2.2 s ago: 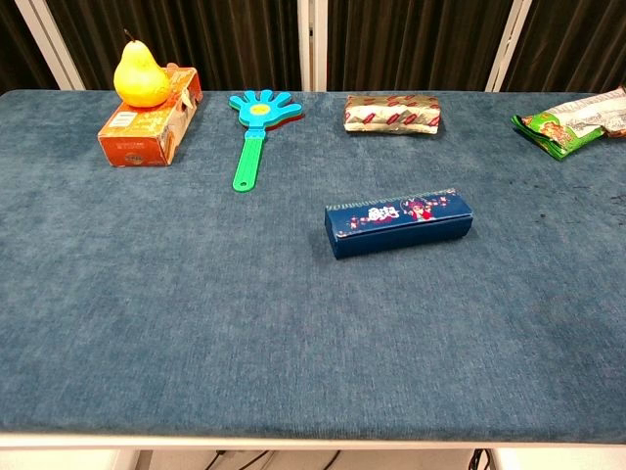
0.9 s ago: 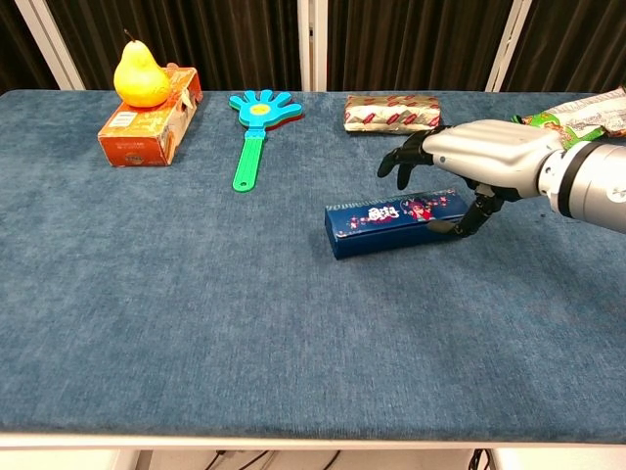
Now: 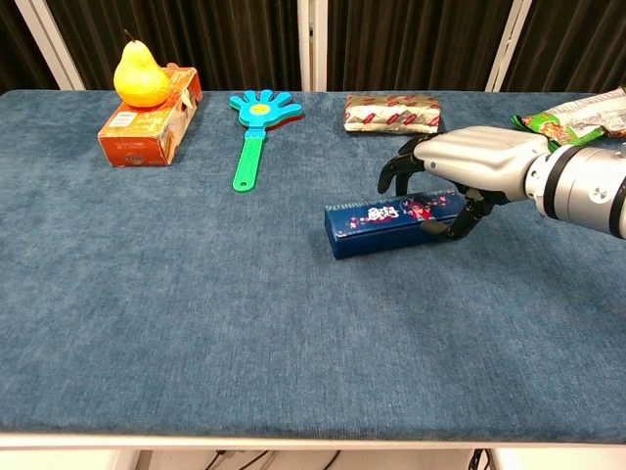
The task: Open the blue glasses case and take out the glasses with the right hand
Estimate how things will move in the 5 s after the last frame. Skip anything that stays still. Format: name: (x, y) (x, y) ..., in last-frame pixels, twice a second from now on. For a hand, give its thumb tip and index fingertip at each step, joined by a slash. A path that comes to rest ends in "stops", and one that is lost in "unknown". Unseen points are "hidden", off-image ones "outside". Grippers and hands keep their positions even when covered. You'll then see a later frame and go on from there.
blue glasses case: (398, 223) (412, 227) (434, 226) (440, 223) (439, 222) (448, 211) (451, 209) (452, 213) (425, 226) (413, 233) (414, 234)
wire-framed glasses: hidden hidden hidden hidden hidden hidden hidden (436, 215) (404, 211) (391, 210) (395, 209)
right robot hand: (422, 225)/(381, 191) (434, 211)/(399, 196) (450, 189)/(414, 167) (429, 213)/(378, 159) (390, 267)/(316, 177) (406, 196)/(349, 110) (454, 195)/(395, 110) (452, 227)/(384, 145) (380, 220)/(321, 142) (354, 208)/(301, 130) (377, 201)/(336, 150)

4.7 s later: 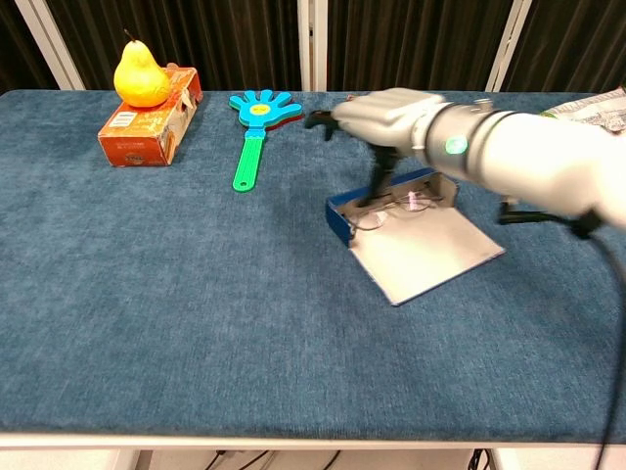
blue glasses case: (414, 233) (415, 234) (415, 234) (416, 236) (409, 215) (399, 205) (392, 201) (389, 204) stops
wire-framed glasses: (393, 211) (396, 208) (396, 208) (398, 209) (391, 187) (390, 184) (406, 216) (410, 226) (411, 227) (411, 227) (403, 236)
right robot hand: (358, 205)/(306, 125) (389, 198)/(355, 166) (397, 194)/(377, 180) (396, 193)/(381, 183) (388, 170)/(374, 161) (386, 158)/(373, 146) (378, 159)/(367, 148) (395, 178)/(374, 155) (412, 204)/(390, 181) (415, 222)/(406, 214) (404, 228)/(400, 225)

